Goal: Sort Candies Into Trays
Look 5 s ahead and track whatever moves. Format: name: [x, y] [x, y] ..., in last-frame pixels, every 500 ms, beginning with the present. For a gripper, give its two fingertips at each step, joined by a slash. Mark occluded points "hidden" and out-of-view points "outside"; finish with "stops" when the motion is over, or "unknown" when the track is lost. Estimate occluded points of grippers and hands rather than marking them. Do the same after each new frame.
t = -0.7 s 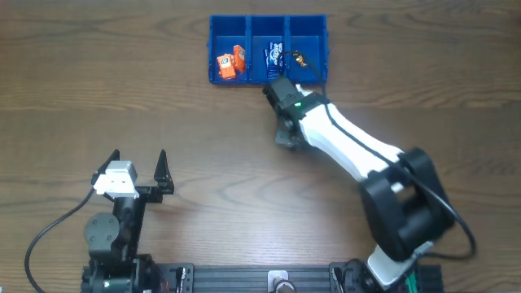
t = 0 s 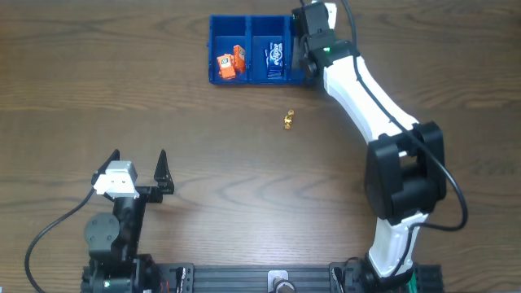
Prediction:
robot's right gripper: [312, 43]/[317, 44] [292, 49]/[330, 51] [267, 94]/[306, 94] [271, 115]/[306, 119] [273, 112]/[307, 118] [281, 113]/[302, 116] [285, 114]/[298, 117] [286, 114]/[292, 115] [320, 35]/[327, 37] [314, 46]/[321, 46] [314, 47]/[321, 47]

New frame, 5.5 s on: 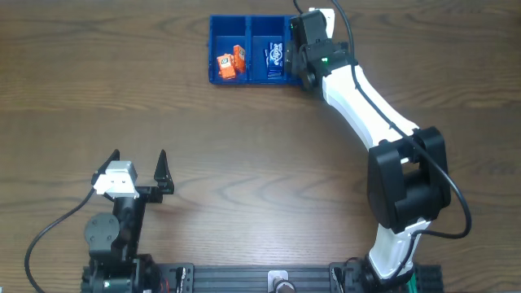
robot's right gripper: [296, 46]/[335, 48] [358, 17]/[407, 26] [412, 112]/[467, 126] [376, 141]/[425, 143] [361, 149]/[405, 150] [362, 148]/[405, 150] [359, 151]/[405, 148] [371, 148]/[418, 150] [377, 147]/[424, 152] [366, 146]/[412, 146] [364, 147]/[410, 146]

